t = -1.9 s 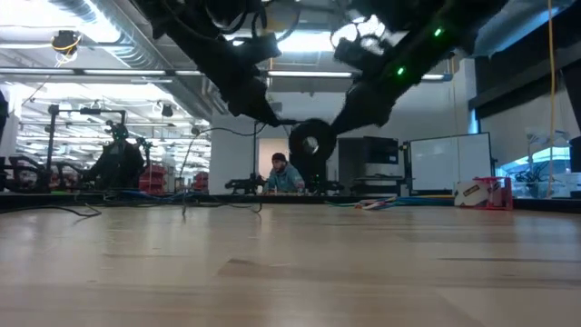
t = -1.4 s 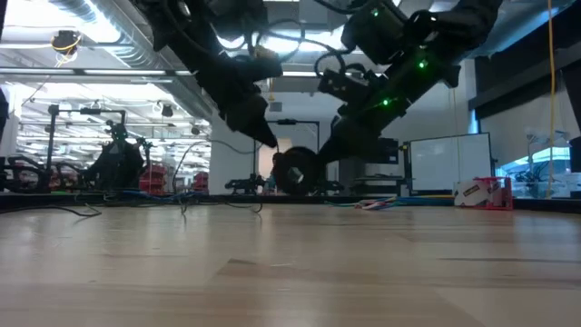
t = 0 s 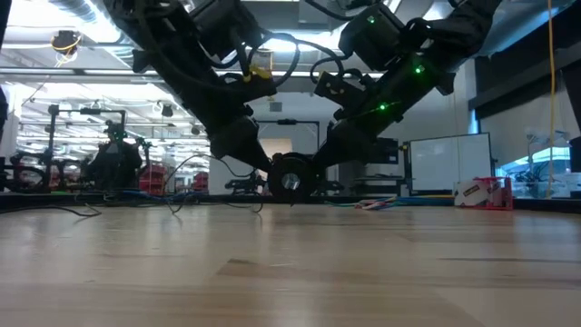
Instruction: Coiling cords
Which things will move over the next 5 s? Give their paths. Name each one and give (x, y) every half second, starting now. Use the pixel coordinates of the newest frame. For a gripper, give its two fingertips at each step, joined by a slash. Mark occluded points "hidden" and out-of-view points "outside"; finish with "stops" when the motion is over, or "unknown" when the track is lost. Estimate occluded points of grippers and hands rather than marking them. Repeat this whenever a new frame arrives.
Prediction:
black spool: (292, 177) (291, 182) (289, 186) stops
thin black cord: (178, 188) (178, 188) (177, 189) (177, 190) (177, 192) (176, 198) (175, 203) stops
robot's left gripper: (270, 169)/(270, 169) (270, 168)/(270, 169) (271, 168)/(271, 168) (271, 168)/(271, 168) (262, 149)/(263, 156) (225, 140)/(221, 140) (209, 195)/(203, 198) (165, 172)/(164, 184) (160, 112)/(167, 120) (215, 144)/(218, 142) (174, 199)/(176, 206)
robot's right gripper: (308, 168)/(308, 168) (308, 183)/(308, 183) (311, 189)/(311, 189) stops

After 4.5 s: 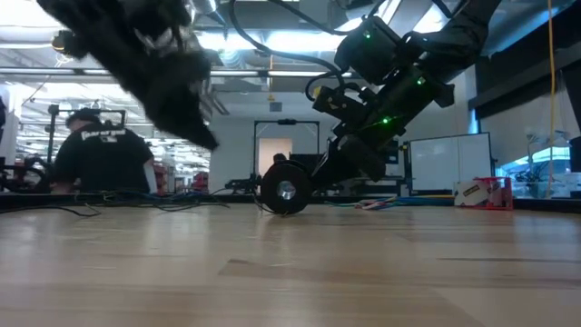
black spool: (286, 187) (286, 187) (283, 183) (277, 177) (275, 173) (286, 179) (296, 186) (306, 187) (315, 168) (315, 156) (316, 158)
robot's left gripper: (215, 144)/(218, 142) (174, 199)/(176, 206) (234, 136)/(239, 134) (254, 162)/(257, 163) (261, 160)/(261, 160) (261, 161)/(261, 161) (261, 160)/(261, 160) (288, 179)/(288, 179) (294, 161)/(294, 161) (293, 145)/(293, 145) (293, 146)/(293, 146)
robot's right gripper: (308, 189)/(308, 189) (308, 189)/(308, 189) (308, 189)/(308, 189) (299, 178)/(299, 178) (295, 175)/(295, 174) (293, 172)/(294, 172) (347, 122)/(345, 124) (357, 103)/(354, 108) (357, 116)/(354, 121) (347, 129)/(345, 132) (335, 150)/(334, 150)

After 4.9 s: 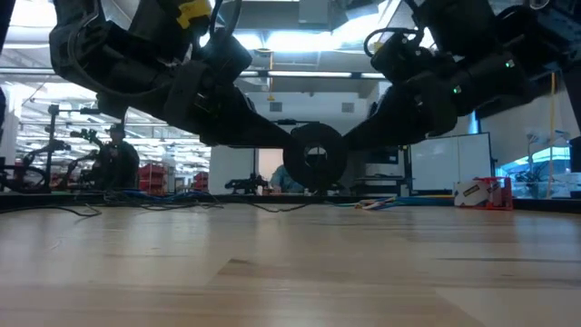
black spool: (315, 156) (319, 165) (323, 174) (324, 176) (321, 173) (319, 170) (303, 159) (284, 143) (282, 131) (279, 119) (278, 110)
thin black cord: (180, 203) (181, 204) (183, 204) (187, 201) (193, 196) (198, 190) (194, 176) (186, 163) (185, 176) (184, 190) (183, 201)
robot's left gripper: (293, 145)/(293, 145) (293, 146)/(293, 146) (261, 172)/(261, 172) (248, 186)/(247, 188) (230, 203)/(229, 206) (239, 161)/(239, 161) (261, 100)/(261, 99) (272, 76)/(272, 75) (295, 111)/(295, 111) (289, 165)/(289, 165) (269, 187)/(270, 188)
robot's right gripper: (336, 147)/(334, 148) (335, 151)/(335, 151) (339, 160)/(339, 160) (340, 162)/(340, 162) (341, 163)/(341, 163) (340, 161)/(340, 161) (324, 150)/(324, 150) (299, 132)/(299, 132) (291, 118)/(291, 118) (288, 109)/(288, 109) (294, 99)/(295, 99)

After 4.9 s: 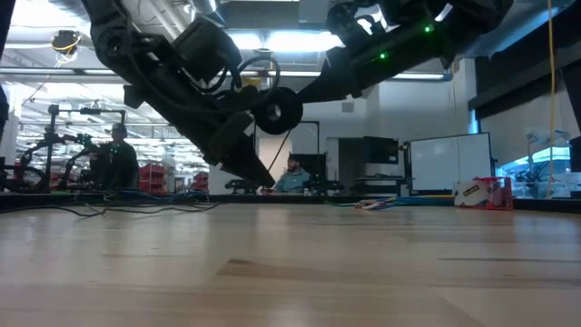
black spool: (278, 110) (278, 109) (279, 108) (277, 100) (274, 95) (282, 112) (292, 133) (284, 140) (266, 127) (257, 111) (261, 120)
thin black cord: (183, 201) (183, 200) (183, 201) (180, 197) (178, 198) (175, 190) (173, 180) (182, 173) (192, 175) (195, 183) (193, 188)
robot's left gripper: (270, 187)/(270, 187) (272, 184)/(272, 184) (256, 198)/(257, 201) (275, 180)/(275, 180) (257, 195)/(257, 195) (242, 181)/(242, 182) (227, 137)/(227, 137) (247, 92)/(247, 92) (281, 90)/(281, 90) (293, 131)/(293, 131) (295, 125)/(296, 125)
robot's right gripper: (295, 100)/(295, 100) (295, 97)/(295, 97) (295, 97)/(295, 97) (294, 87)/(294, 87) (290, 81)/(290, 81) (294, 95)/(294, 95) (310, 113)/(311, 113) (300, 130)/(300, 130) (280, 114)/(280, 114) (270, 96)/(270, 96) (267, 90)/(267, 90)

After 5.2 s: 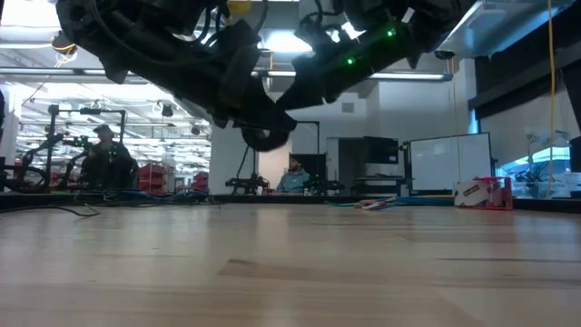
black spool: (265, 130) (272, 187) (270, 189) (266, 188) stops
thin black cord: (192, 189) (188, 190) (177, 180) (170, 178) (170, 179) (167, 179) (160, 177) (160, 178) (161, 179) (163, 179) (168, 179)
robot's left gripper: (294, 127)/(294, 127) (280, 146)/(287, 145) (267, 133)/(271, 133) (254, 122)/(257, 121) (252, 132)/(255, 132) (228, 147)/(230, 147) (209, 139)/(209, 141) (208, 150)/(209, 151) (218, 145)/(221, 148) (219, 146)/(222, 148) (228, 144)/(230, 144)
robot's right gripper: (273, 108)/(273, 108) (279, 162)/(279, 162) (286, 177)/(286, 177) stops

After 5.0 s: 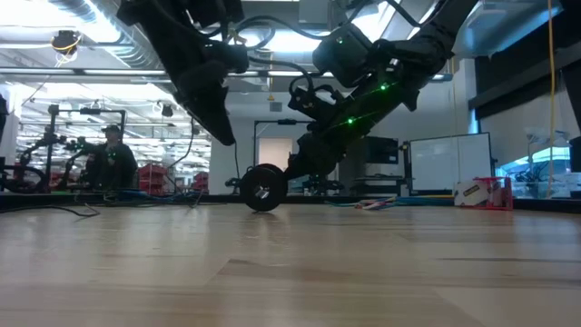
thin black cord: (168, 179) (164, 180) (157, 193) stops
robot's left gripper: (228, 144)/(230, 144) (212, 145)/(215, 149) (194, 119)/(185, 133) (233, 91)/(230, 89) (229, 133)/(226, 138) (214, 145)/(210, 150) (235, 148)/(237, 152) (248, 167)/(253, 176) (266, 193)/(264, 202) (266, 192)/(265, 200) (261, 173)/(262, 176)

